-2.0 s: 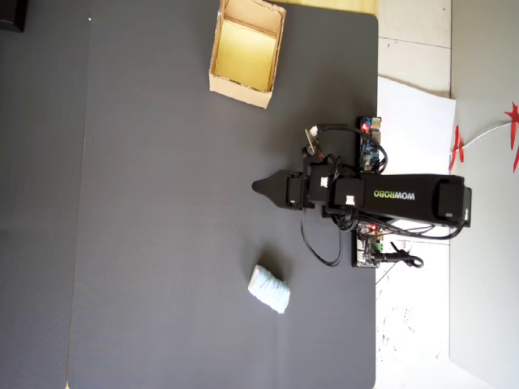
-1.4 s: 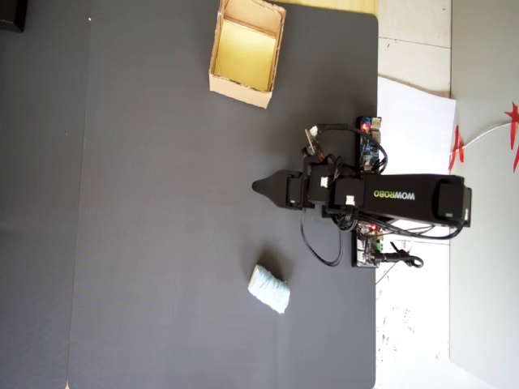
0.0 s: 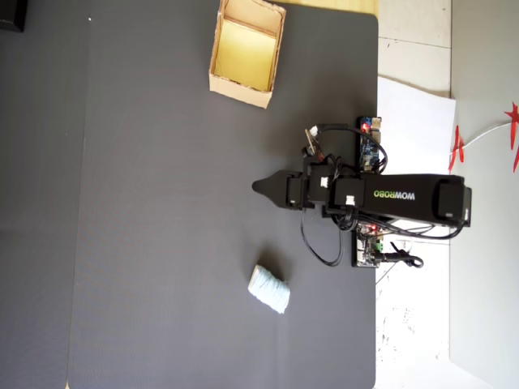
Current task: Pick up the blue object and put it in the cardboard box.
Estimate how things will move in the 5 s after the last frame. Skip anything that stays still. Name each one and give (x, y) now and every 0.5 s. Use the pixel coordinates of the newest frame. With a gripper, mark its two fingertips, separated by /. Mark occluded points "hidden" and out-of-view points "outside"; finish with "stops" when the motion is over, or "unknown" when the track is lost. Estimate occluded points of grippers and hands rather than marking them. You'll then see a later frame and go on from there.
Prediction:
light blue thread spool: (268, 289) (268, 289) (268, 289) (268, 289) (268, 289) (268, 289) (268, 289) (272, 281) (266, 284) (254, 273) (241, 237)
gripper: (253, 186)/(255, 186) (253, 186)/(255, 186) (252, 195)/(254, 195) (259, 240)/(261, 238) (271, 273)/(273, 271) (273, 287)/(280, 276) (269, 301)/(284, 278) (263, 306)/(281, 276) (257, 299)/(273, 280) (243, 284)/(258, 270) (230, 246)/(243, 239)

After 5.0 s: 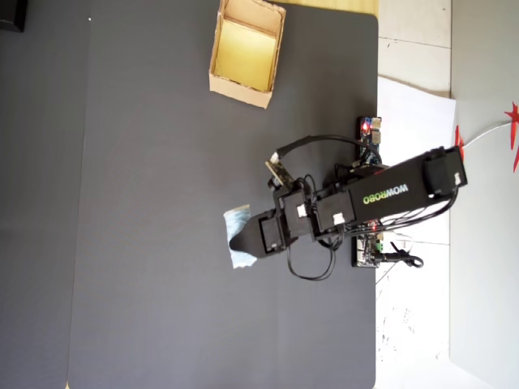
light blue thread spool: (241, 237) (243, 168) (248, 100) (248, 63) (248, 53) (248, 47) stops
gripper: (230, 246)/(243, 239) (232, 167)/(245, 170) (239, 91)/(251, 102) (238, 54)/(250, 71) (232, 54)/(247, 77) (228, 90)/(245, 110) (227, 178)/(247, 182) (247, 197)/(254, 197) stops

